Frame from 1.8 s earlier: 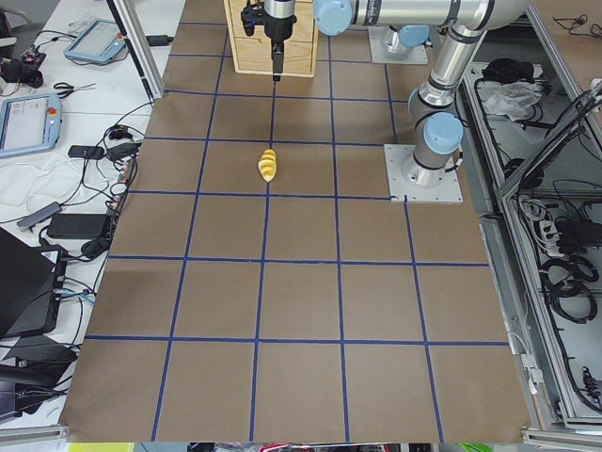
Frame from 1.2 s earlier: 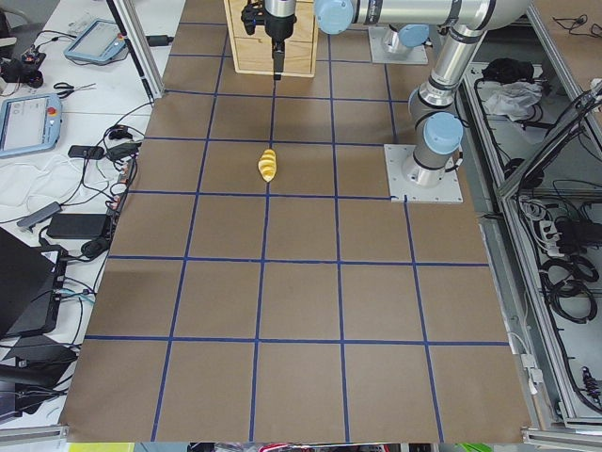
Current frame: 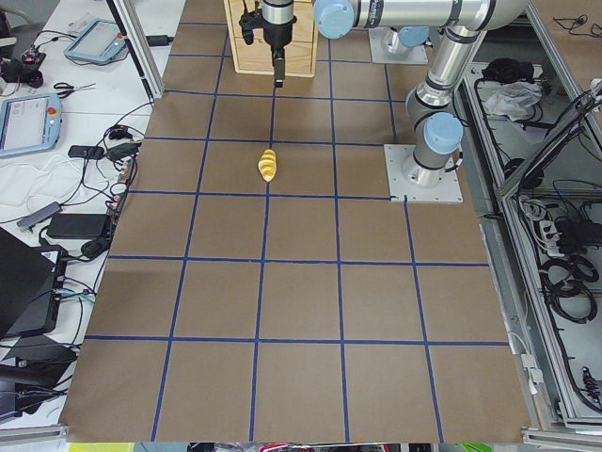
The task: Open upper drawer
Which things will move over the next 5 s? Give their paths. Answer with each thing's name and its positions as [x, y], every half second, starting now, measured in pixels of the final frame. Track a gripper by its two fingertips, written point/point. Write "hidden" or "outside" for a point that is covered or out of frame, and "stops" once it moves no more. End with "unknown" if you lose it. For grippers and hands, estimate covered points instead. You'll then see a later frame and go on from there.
black gripper: [278, 88]/[278, 84] [269, 71]/[270, 68] [262, 57]/[264, 54] [259, 48]/[262, 45] [262, 42]/[265, 39] [265, 39]/[269, 36] [267, 41]/[270, 38] [268, 42]/[271, 40] [268, 44]/[271, 41] [266, 47]/[270, 43] [264, 49]/[268, 46]

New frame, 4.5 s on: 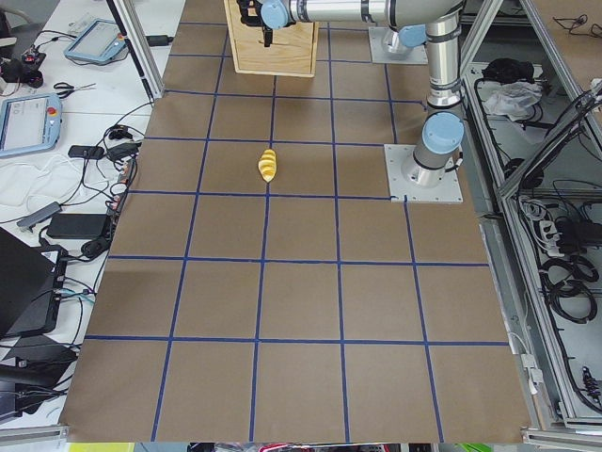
wooden drawer with black handle: [272, 8] [272, 10] [271, 12] [271, 15] [271, 18] [270, 21] [270, 23] stops
black gripper: [266, 47]/[270, 43] [264, 49]/[268, 45] [262, 51]/[266, 47] [260, 54]/[263, 50] [257, 58]/[260, 54] [255, 61]/[259, 58] stops

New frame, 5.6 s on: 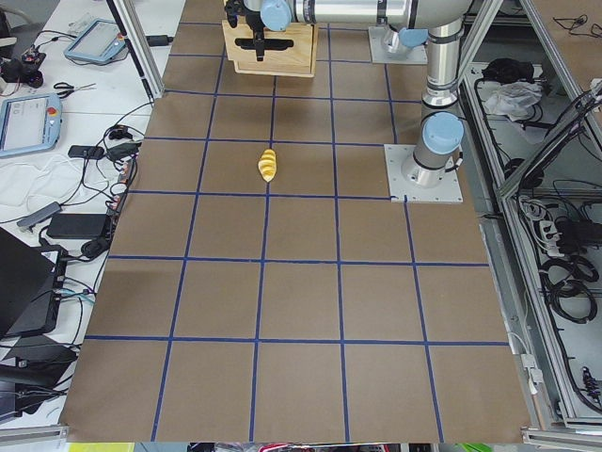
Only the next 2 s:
black gripper: [260, 61]/[262, 57] [260, 60]/[262, 57] [263, 69]/[265, 65] [267, 78]/[267, 74] [269, 86]/[269, 82]

